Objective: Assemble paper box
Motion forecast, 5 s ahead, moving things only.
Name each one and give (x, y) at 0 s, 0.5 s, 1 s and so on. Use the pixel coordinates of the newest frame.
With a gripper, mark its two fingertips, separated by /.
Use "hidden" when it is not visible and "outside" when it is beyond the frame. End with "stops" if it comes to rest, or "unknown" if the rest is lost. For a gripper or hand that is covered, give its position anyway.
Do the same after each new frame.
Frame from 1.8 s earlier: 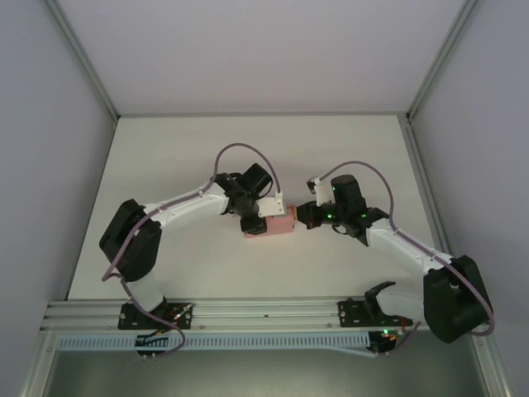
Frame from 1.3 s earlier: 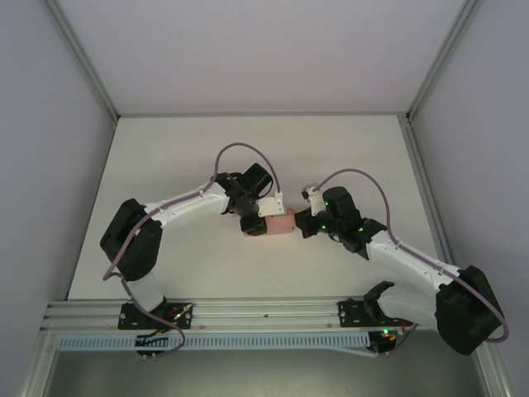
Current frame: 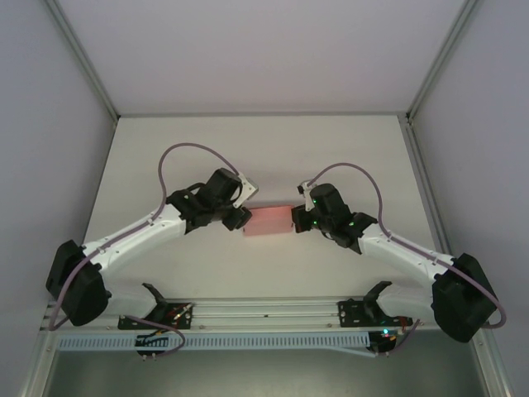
robot's left gripper: (235, 201)/(247, 211) (239, 208)/(242, 211) (243, 208)/(243, 208) (246, 208)/(246, 208) (248, 208)/(248, 208) (247, 208)/(247, 208) (247, 214)/(248, 214) (239, 218)/(264, 221) (243, 213)/(252, 214) (244, 213)/(244, 213) (245, 213)/(245, 213)
robot's right gripper: (291, 214)/(291, 214) (291, 214)/(291, 214) (290, 216)/(290, 216) (292, 217)/(292, 217) (292, 218)/(292, 218) (291, 219)/(291, 219) (290, 221)/(291, 221) (289, 221)/(289, 221) (288, 220)/(288, 220) (284, 225)/(296, 221) (295, 196)/(313, 196)

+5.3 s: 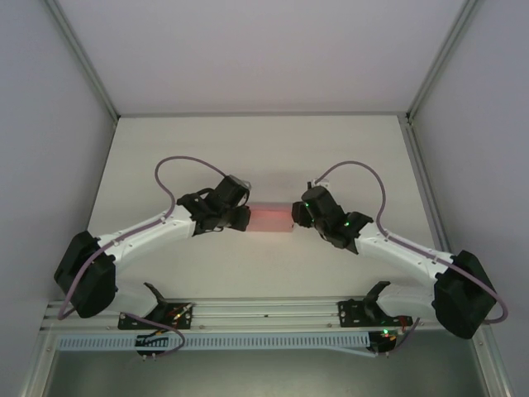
pink paper box: (268, 218) (268, 218) (268, 217) (270, 215) (274, 215) (275, 215) stops
robot's left gripper: (243, 214)/(247, 215) (228, 209)/(256, 214) (231, 211)/(248, 208) (247, 206)/(248, 206) (254, 203)/(255, 203) (256, 204)/(256, 204) (256, 202)/(257, 203) (241, 197)/(260, 200) (192, 176)/(222, 174) (178, 195)/(208, 191) (177, 196)/(208, 192)
robot's right gripper: (295, 209)/(307, 209) (294, 213)/(305, 214) (294, 213)/(305, 214) (294, 211)/(303, 210) (293, 207)/(309, 206) (293, 212)/(299, 211) (295, 213)/(299, 211) (286, 205)/(304, 199) (272, 222)/(285, 196) (275, 228)/(282, 203) (278, 219)/(279, 209)

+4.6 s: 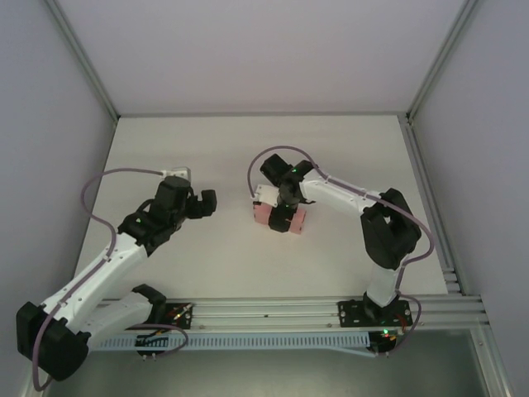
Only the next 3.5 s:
robot's left gripper: (178, 195)/(208, 191) (176, 196)/(207, 192) (169, 198)/(201, 193) (167, 197)/(199, 192) (167, 190)/(199, 185) (152, 191)/(184, 187) (133, 200)/(162, 192) (139, 186)/(168, 181)
robot's right gripper: (275, 227)/(280, 205) (276, 215)/(278, 204) (272, 214)/(271, 203) (274, 236)/(273, 209) (274, 225)/(284, 194) (338, 190)/(369, 185) (352, 186)/(382, 188) (352, 182)/(380, 184)

